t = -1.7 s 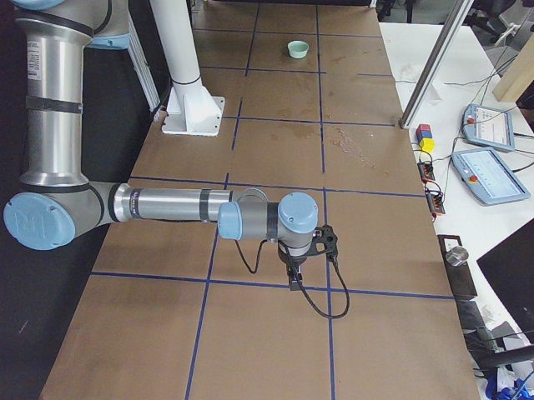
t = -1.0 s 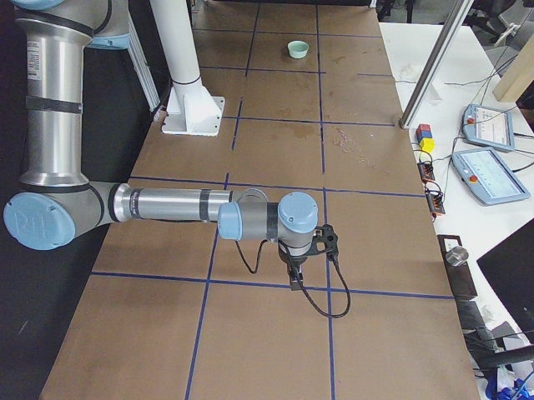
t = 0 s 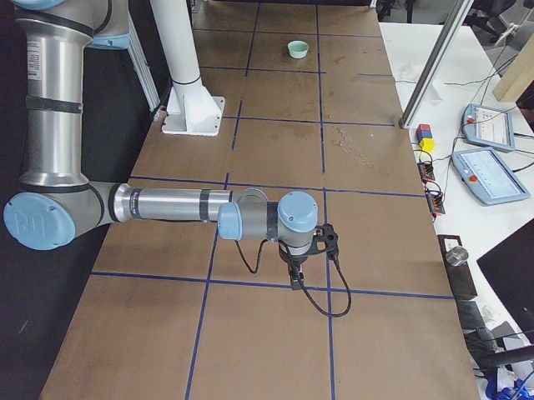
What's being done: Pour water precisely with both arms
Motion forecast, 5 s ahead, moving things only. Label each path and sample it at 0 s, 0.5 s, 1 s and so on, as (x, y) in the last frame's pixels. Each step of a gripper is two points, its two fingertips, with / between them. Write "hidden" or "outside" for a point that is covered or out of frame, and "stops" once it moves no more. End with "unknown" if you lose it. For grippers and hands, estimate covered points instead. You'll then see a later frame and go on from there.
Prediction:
light green bowl: (298, 49) (298, 49) (298, 49) (298, 49) (297, 50) (296, 51) (301, 52) (309, 53) (308, 72) (304, 96) (301, 108)
robot's left gripper: outside/(309, 2) (306, 18)/(303, 25) (299, 32)/(298, 37) (297, 38)/(297, 43) (297, 42)/(297, 47) (297, 46)/(297, 48) (299, 48)/(299, 48) (310, 49)/(310, 49) (312, 64)/(312, 65) (302, 95)/(302, 95) (299, 106)/(299, 107)

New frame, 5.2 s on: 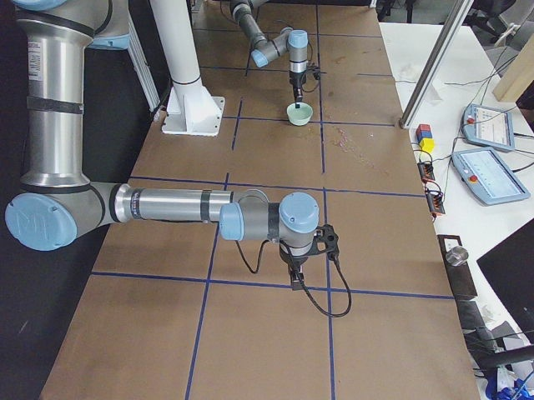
robot's left gripper: (299, 108)/(300, 108) (298, 108)/(299, 111) (299, 97)/(302, 106) (303, 73)/(304, 82) (305, 63)/(304, 72) stops
robot's right gripper: (290, 254)/(295, 283) (290, 254)/(295, 283) (292, 247)/(298, 275) (293, 230)/(302, 256) (295, 211)/(302, 236) (290, 192)/(294, 216) (281, 195)/(284, 218) (280, 206)/(282, 228) (281, 216)/(283, 236) (287, 218)/(289, 238) (294, 218)/(296, 238)

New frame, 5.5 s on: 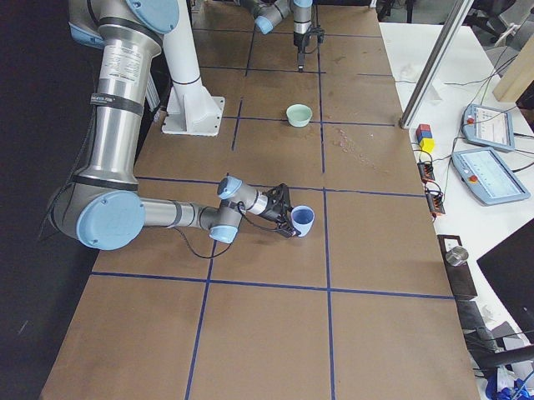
light blue cup: (302, 221) (302, 221) (302, 221) (302, 220) (305, 216) (310, 202) (315, 185) (320, 167) (325, 150) (320, 138) (315, 126)
robot's right gripper: (298, 214)/(300, 234) (299, 214)/(301, 234) (301, 215)/(303, 235) (302, 216)/(304, 235) (305, 216)/(306, 232) (309, 203)/(312, 218) (318, 179)/(322, 194) (320, 165)/(326, 178) (324, 148)/(330, 159) (319, 127)/(325, 134) (312, 123)/(317, 126)

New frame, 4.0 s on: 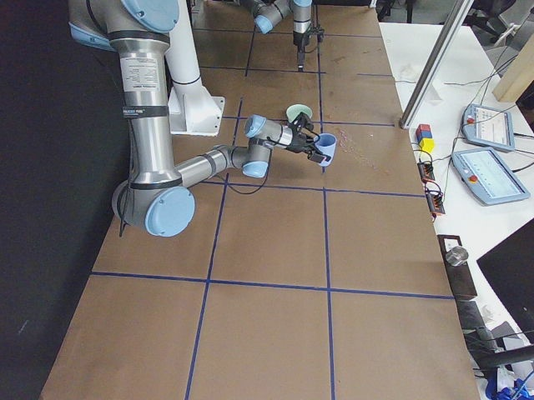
light blue cup: (325, 149) (320, 138) (315, 126) (311, 117) (309, 114) (308, 110) stops
robot's right gripper: (324, 148)/(330, 159) (319, 126)/(325, 133) (312, 123)/(317, 126) (310, 123)/(316, 121) (309, 120)/(316, 115) (307, 117)/(315, 109) stops

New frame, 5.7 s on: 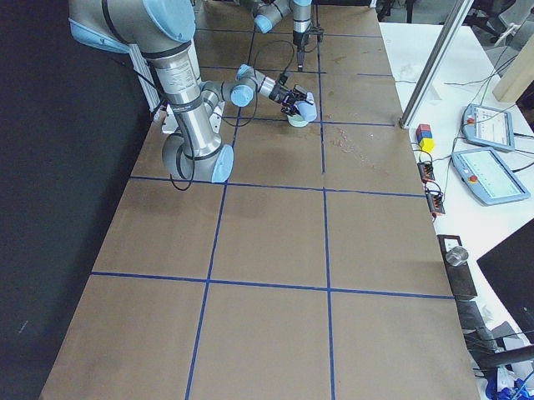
light blue cup: (305, 107) (308, 103) (310, 99) (314, 100) (318, 106) (322, 123) (321, 147) (319, 174) (316, 202) (313, 218) (311, 226)
robot's right gripper: (306, 116)/(314, 105) (307, 113)/(314, 103) (310, 107)/(318, 98) (312, 105)/(320, 102) (316, 105)/(323, 109) (320, 119)/(325, 129) (321, 153)/(325, 166) (320, 185)/(324, 200) (316, 205)/(319, 221) (313, 217)/(316, 233) (310, 223)/(313, 240)

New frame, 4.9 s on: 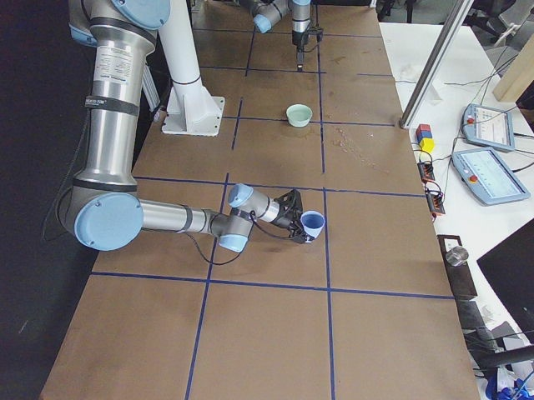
robot's left gripper: (303, 64)/(302, 72) (302, 64)/(302, 72) (302, 64)/(302, 72) (303, 64)/(302, 72) (303, 64)/(302, 72) (302, 64)/(302, 72) (302, 64)/(302, 73) (300, 68)/(300, 76) (297, 75)/(297, 84) (295, 84)/(297, 93) (297, 96)/(300, 105)
robot's right gripper: (311, 223)/(314, 239) (310, 222)/(313, 240) (309, 221)/(312, 241) (303, 224)/(307, 244) (295, 221)/(299, 242) (280, 226)/(285, 248) (276, 232)/(281, 256) (282, 244)/(288, 271) (289, 259)/(295, 288) (284, 259)/(289, 289) (278, 254)/(283, 284)

